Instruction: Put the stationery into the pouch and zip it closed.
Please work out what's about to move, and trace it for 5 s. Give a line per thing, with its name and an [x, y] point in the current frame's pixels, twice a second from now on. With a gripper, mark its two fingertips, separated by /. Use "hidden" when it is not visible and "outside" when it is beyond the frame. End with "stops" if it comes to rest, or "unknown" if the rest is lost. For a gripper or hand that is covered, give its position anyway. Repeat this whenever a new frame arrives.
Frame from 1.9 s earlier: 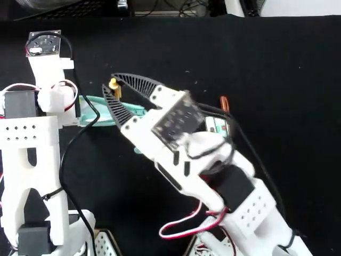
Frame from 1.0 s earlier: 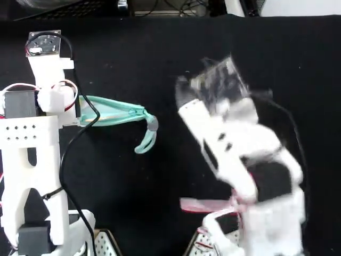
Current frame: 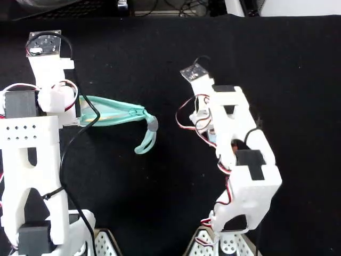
mint green zipper pouch: [108, 111] [108, 111] [108, 111] [108, 111] [109, 112] [109, 113] [109, 113] [109, 113] [108, 116] [108, 120] [107, 121]
white eraser with blue sleeve: [212, 133] [205, 132] [179, 120] [125, 114] [109, 108] [108, 106] [108, 105] [109, 105] hidden hidden hidden
right gripper: [205, 130]/[216, 126] [197, 127]/[209, 122] [166, 116]/[179, 106] [111, 112]/[121, 98] [94, 104]/[103, 91] [95, 104]/[105, 92] [99, 108]/[109, 96] [102, 110]/[112, 98] [101, 119]/[109, 107] [99, 126]/[105, 113] [98, 126]/[103, 113]

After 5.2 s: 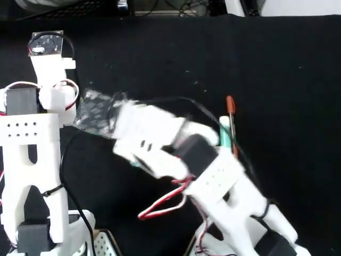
green and white glue stick: [225, 137] hidden [225, 137] [225, 137] [225, 137] [225, 137] [225, 137] [224, 137] [219, 139] [213, 145] hidden
right gripper: [98, 125]/[104, 112] [186, 116]/[197, 106] [228, 157]/[236, 147] [249, 177]/[260, 164] [241, 166]/[254, 154] [232, 154]/[248, 144] [224, 143]/[242, 134] [217, 132]/[234, 125] [210, 129]/[226, 123] [201, 131]/[212, 126] [194, 119]/[206, 112]

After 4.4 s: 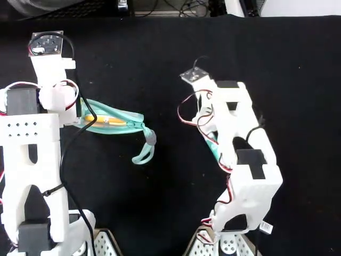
green and white glue stick: [213, 145] hidden hidden [139, 121] [113, 117] [114, 125] [111, 124] [107, 119] [104, 115] stops
right gripper: [202, 134]/[213, 129] [195, 121]/[208, 115] [189, 109]/[202, 101] [119, 116]/[132, 99] [98, 115]/[109, 98] [101, 128]/[110, 112] [132, 126]/[140, 113] [170, 119]/[178, 111] [207, 112]/[215, 109] [215, 110]/[222, 108] [207, 102]/[215, 98]

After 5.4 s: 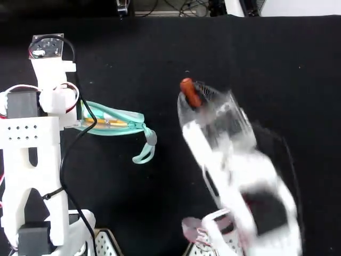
red-brown capped marker: [199, 106] [160, 117] [120, 128] [111, 120] [105, 108] [94, 102] [100, 113] [104, 122] stops
right gripper: [181, 93]/[196, 83] [141, 111]/[155, 97] [101, 129]/[114, 111] [88, 116]/[101, 101] [80, 98]/[93, 85] [70, 93]/[81, 79] [82, 111]/[93, 95] [97, 127]/[110, 103] [177, 124]/[200, 108] [244, 147]/[270, 150] [268, 175]/[288, 185]

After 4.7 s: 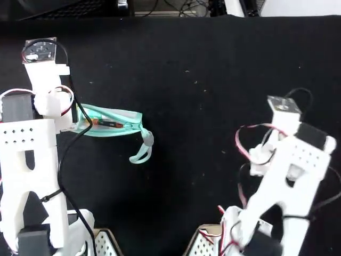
white eraser with blue sleeve: hidden hidden [273, 207] hidden hidden hidden [252, 203] [252, 203] [253, 202] [250, 190] [249, 186]
right gripper: [258, 165]/[282, 172] [274, 182]/[292, 193] [289, 198]/[302, 214] [289, 211]/[296, 229] [277, 215]/[283, 232] [268, 208]/[276, 224] [261, 196]/[272, 212] [263, 195]/[273, 210] [263, 196]/[270, 208] [249, 183]/[261, 188] [244, 178]/[258, 180]

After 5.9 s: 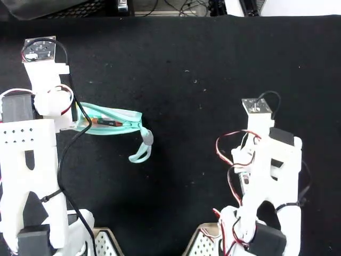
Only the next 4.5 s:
white eraser with blue sleeve: [248, 182] [247, 179] [246, 166] [224, 119] [124, 102] [107, 117] [97, 115] [92, 115] stops
right gripper: [239, 173]/[256, 174] [239, 173]/[252, 172] [240, 159]/[253, 158] [214, 119]/[228, 112] [111, 103]/[127, 88] [97, 119]/[108, 106] [89, 126]/[103, 103] [117, 141]/[140, 108] [134, 138]/[160, 105] [140, 134]/[159, 107]

